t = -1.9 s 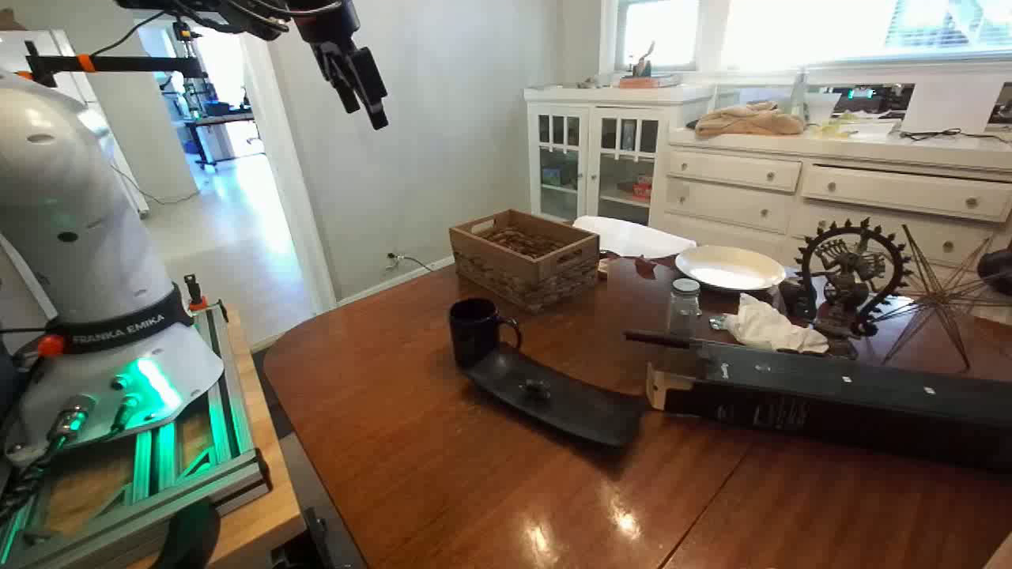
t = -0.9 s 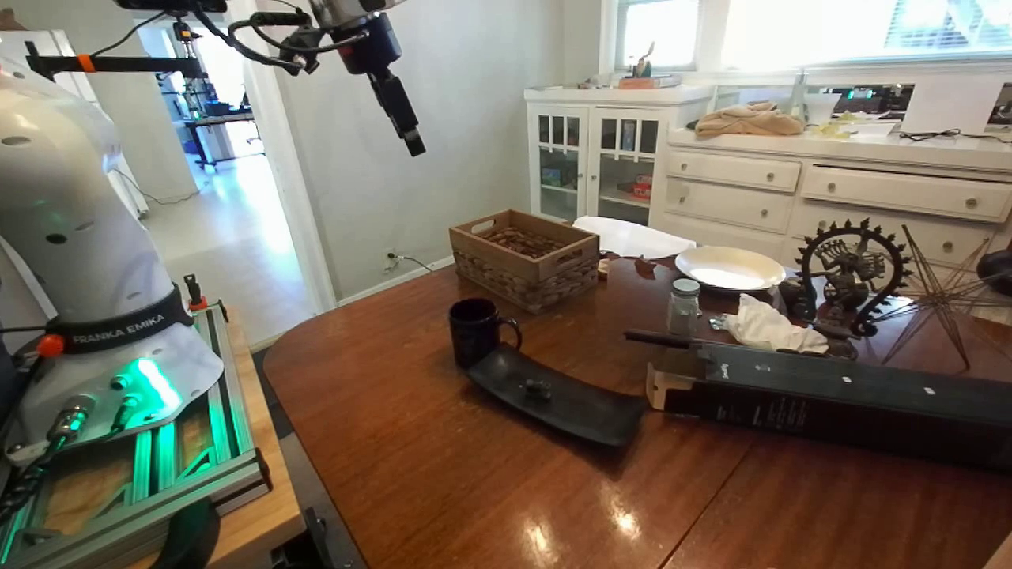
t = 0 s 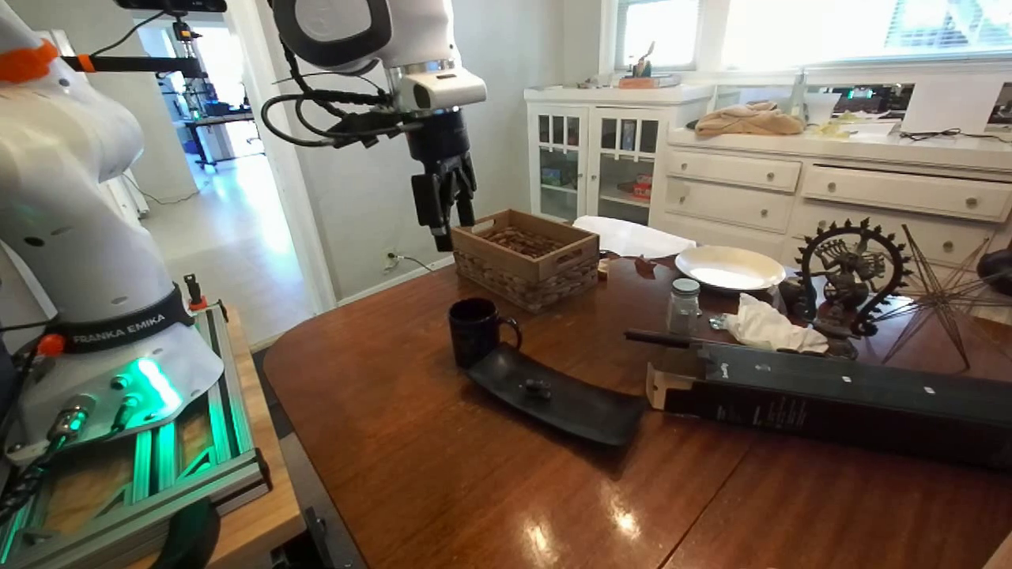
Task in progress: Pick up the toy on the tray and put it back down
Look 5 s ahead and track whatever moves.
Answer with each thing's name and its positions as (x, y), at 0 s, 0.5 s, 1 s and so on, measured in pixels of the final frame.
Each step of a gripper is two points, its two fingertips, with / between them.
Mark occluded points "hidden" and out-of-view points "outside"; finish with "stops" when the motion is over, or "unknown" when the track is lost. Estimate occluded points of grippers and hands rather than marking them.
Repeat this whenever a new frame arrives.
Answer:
gripper: (448, 250)/(467, 227) (441, 270)/(474, 247) (441, 274)/(483, 255) (455, 316)/(504, 302) (477, 351)/(516, 329) (499, 368)/(533, 340) (518, 390)/(551, 358) (516, 399)/(549, 368) (522, 406)/(557, 374) (530, 408)/(553, 388) (539, 405)/(545, 399)

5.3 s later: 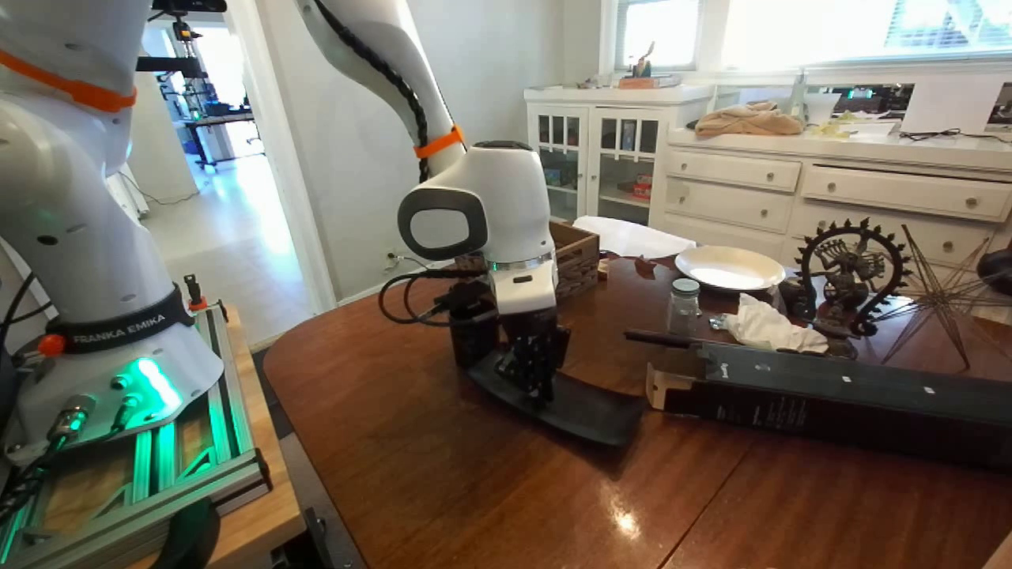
small dark toy: (536, 394) (536, 398) (530, 392) (519, 399) (521, 401) (523, 403) (522, 408) (522, 413) (517, 422) (508, 435) (516, 426)
gripper: (539, 405)/(545, 399) (536, 407)/(543, 402) (522, 401)/(530, 398) (511, 405)/(519, 405) (518, 407)/(526, 407) (522, 409)/(529, 409) (521, 415)/(529, 415) (521, 416)/(529, 417) (512, 432)/(520, 433) (504, 446)/(513, 447) (510, 437)/(519, 438)

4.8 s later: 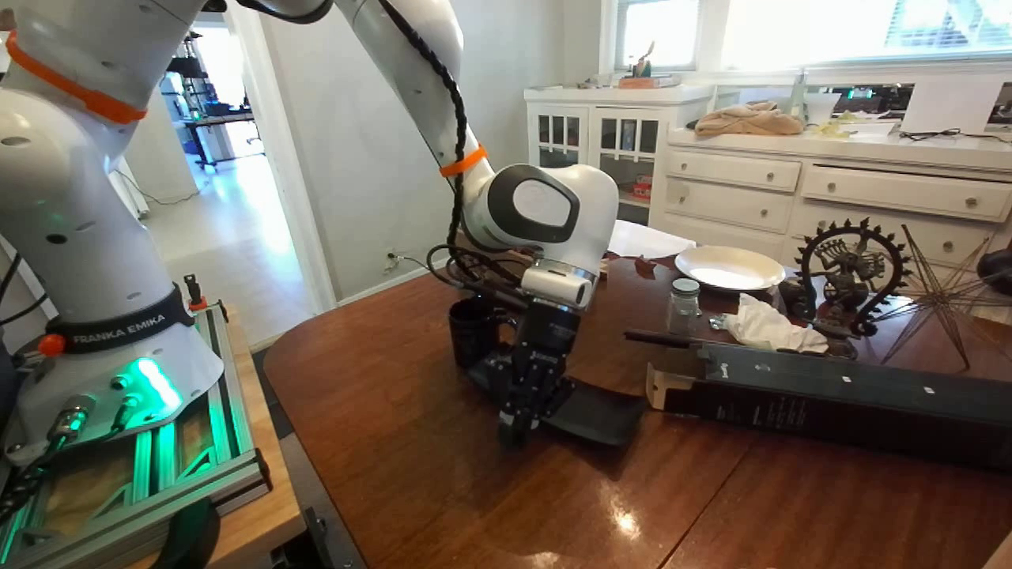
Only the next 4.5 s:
small dark toy: (511, 436) (525, 410) (536, 389) stops
gripper: (507, 444)/(516, 445) (521, 419)/(530, 420) (530, 398)/(539, 399) (518, 393)/(536, 396) (510, 381)/(557, 390) (541, 363)/(593, 363) (530, 314)/(581, 307) (507, 299)/(549, 280) (490, 310)/(517, 280) (488, 315)/(505, 281)

